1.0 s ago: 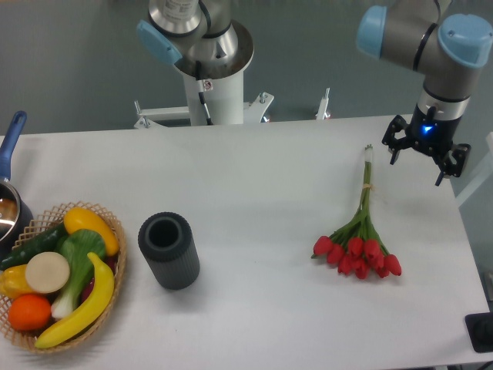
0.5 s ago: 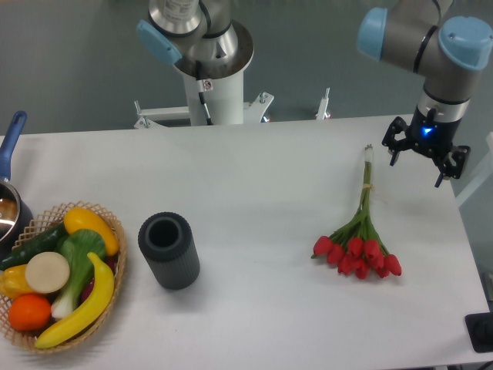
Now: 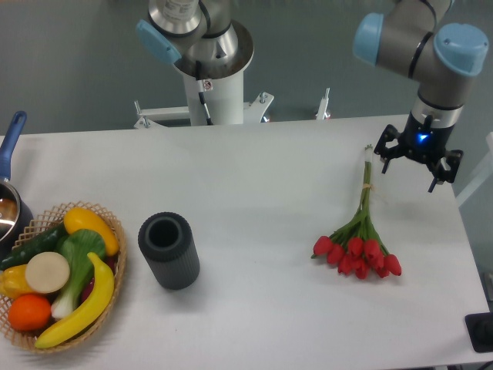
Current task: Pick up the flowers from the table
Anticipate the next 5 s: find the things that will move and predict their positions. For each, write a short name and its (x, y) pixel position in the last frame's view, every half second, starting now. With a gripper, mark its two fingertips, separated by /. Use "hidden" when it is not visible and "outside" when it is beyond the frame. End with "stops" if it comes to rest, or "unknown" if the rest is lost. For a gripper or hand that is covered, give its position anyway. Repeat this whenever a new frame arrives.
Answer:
bouquet of red tulips: (360, 230) (360, 230) (360, 230) (360, 230) (360, 230) (360, 230) (360, 227) (360, 223) (358, 220) (348, 211) (329, 194)
gripper: (427, 188)/(385, 171) (411, 199)/(369, 187) (383, 210)/(346, 196) (384, 212)/(349, 198) (374, 209)/(355, 202) (371, 207)/(359, 202) (378, 203)/(367, 199) (380, 195)/(370, 192) (379, 192)/(368, 189) (369, 183)/(357, 179) (349, 165)/(334, 161)

